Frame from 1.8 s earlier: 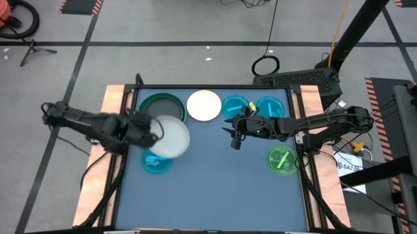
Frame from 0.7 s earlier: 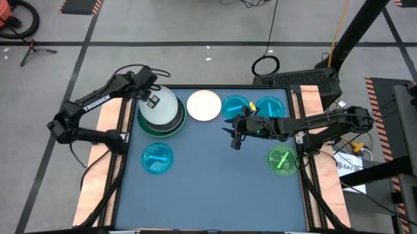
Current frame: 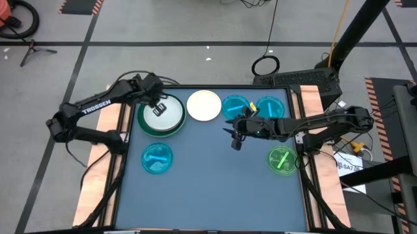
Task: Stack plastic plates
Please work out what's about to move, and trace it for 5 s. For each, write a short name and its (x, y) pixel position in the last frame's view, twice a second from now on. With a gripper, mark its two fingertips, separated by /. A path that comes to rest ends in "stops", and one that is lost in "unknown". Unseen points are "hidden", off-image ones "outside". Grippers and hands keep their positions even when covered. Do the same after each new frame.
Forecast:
robot's left gripper: (155, 98)/(157, 99) (165, 112)/(167, 114) (162, 110)/(163, 112) (154, 105)/(156, 107) stops
robot's right gripper: (223, 128)/(225, 122) (223, 128)/(225, 122) (218, 125)/(221, 120) (203, 115)/(206, 110) (201, 118)/(203, 113) (198, 115)/(201, 110) (197, 115)/(200, 110) (197, 116)/(201, 110) (198, 119)/(201, 112) (200, 121)/(202, 115) (200, 124)/(202, 120)

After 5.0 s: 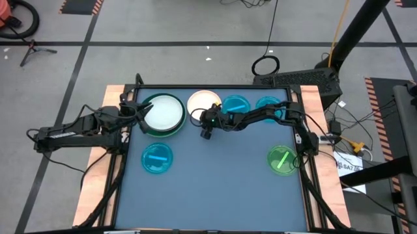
pale pink plate: (204, 105) (191, 104) (178, 104) (175, 106) (190, 103) (205, 103) (205, 106) (205, 104) (206, 98) (182, 97) (179, 101)
robot's right gripper: (200, 124)/(202, 120) (195, 111)/(195, 110) (172, 115)/(172, 115) (170, 118)/(170, 116) (171, 119)/(172, 114) (192, 115)/(193, 111) (199, 118)/(199, 114) (201, 121)/(201, 117) (202, 115)/(202, 115) (181, 114)/(181, 113) (172, 122)/(171, 121)

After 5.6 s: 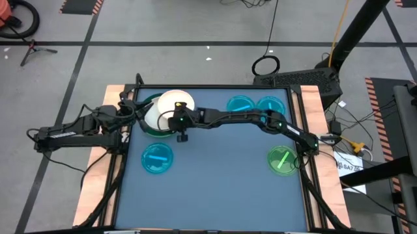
pale pink plate: (176, 106) (192, 104) (205, 102) (205, 102) (191, 100) (171, 100) (163, 111) stops
robot's left gripper: (152, 101)/(154, 103) (152, 102)/(154, 104) (152, 102)/(154, 104) (152, 102)/(154, 104) (152, 101)/(154, 103) (151, 97)/(153, 99) (151, 97)/(153, 99) (153, 102)/(155, 104) (156, 106)/(157, 108) (164, 108)/(165, 109) (171, 111)/(172, 113)
robot's right gripper: (170, 124)/(170, 120) (181, 104)/(182, 102) (198, 119)/(199, 114) (200, 117)/(201, 113) (196, 106)/(196, 106) (170, 122)/(170, 122) (166, 127)/(166, 123) (209, 130)/(209, 126) (228, 121)/(230, 118) (232, 117)/(234, 114) (231, 121)/(233, 118)

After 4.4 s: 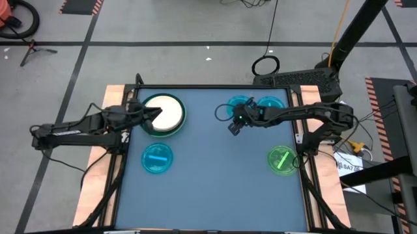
translucent teal plate: (240, 108) (240, 108) (222, 110) (192, 114) (172, 116) (169, 114) (165, 113) stops
robot's left gripper: (161, 108)/(162, 110) (170, 110)/(171, 112) (172, 113)/(173, 114) (168, 115)/(168, 117) (157, 118)/(157, 120) (157, 121)/(157, 124) stops
robot's right gripper: (232, 118)/(235, 115) (231, 121)/(234, 118) (231, 117)/(231, 116) (196, 118)/(196, 118) (168, 127)/(168, 127) (168, 126)/(168, 121) (198, 133)/(199, 128) (234, 150)/(234, 145) (265, 161)/(270, 159) (265, 165)/(271, 162) (265, 162)/(266, 161)

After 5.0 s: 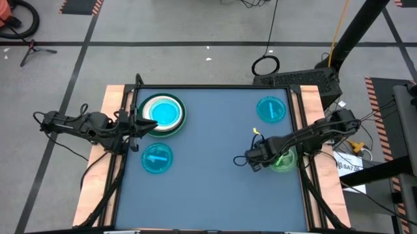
translucent green plate: (281, 158) (247, 141) (206, 116) (181, 112) (170, 114) (165, 112) stops
robot's left gripper: (158, 122)/(158, 125) (158, 121)/(158, 123) (157, 119)/(158, 122) (157, 119)/(158, 122) (158, 120)/(158, 123) (158, 120)/(158, 123) (158, 120)/(158, 123) (158, 120)/(158, 123) (159, 123)/(159, 126) (170, 138)/(171, 140) (153, 153)/(155, 154)
robot's right gripper: (265, 162)/(266, 161) (240, 150)/(240, 150) (205, 127)/(205, 127) (190, 124)/(190, 124) (183, 121)/(183, 121) (179, 120)/(179, 120) (175, 117)/(175, 117) (179, 112)/(176, 110) (199, 114)/(198, 110) (212, 127)/(212, 127) (220, 123)/(220, 123)

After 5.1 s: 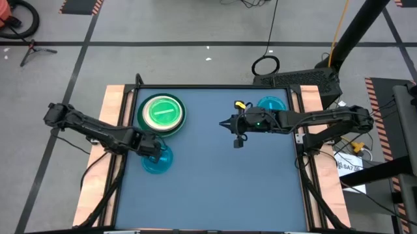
translucent teal plate: (157, 158) (160, 159) (167, 161) (166, 161) (166, 161) (166, 160) (166, 160) (165, 151) (163, 128) (162, 111) (163, 107)
robot's left gripper: (149, 152)/(151, 153) (162, 157)/(163, 158) (173, 160)/(175, 162) (152, 149)/(154, 151) (152, 147)/(156, 151) (150, 148)/(156, 153) (154, 152)/(158, 155) (157, 153)/(157, 153) (154, 134)/(154, 134) (148, 99)/(148, 99) (150, 96)/(151, 97)

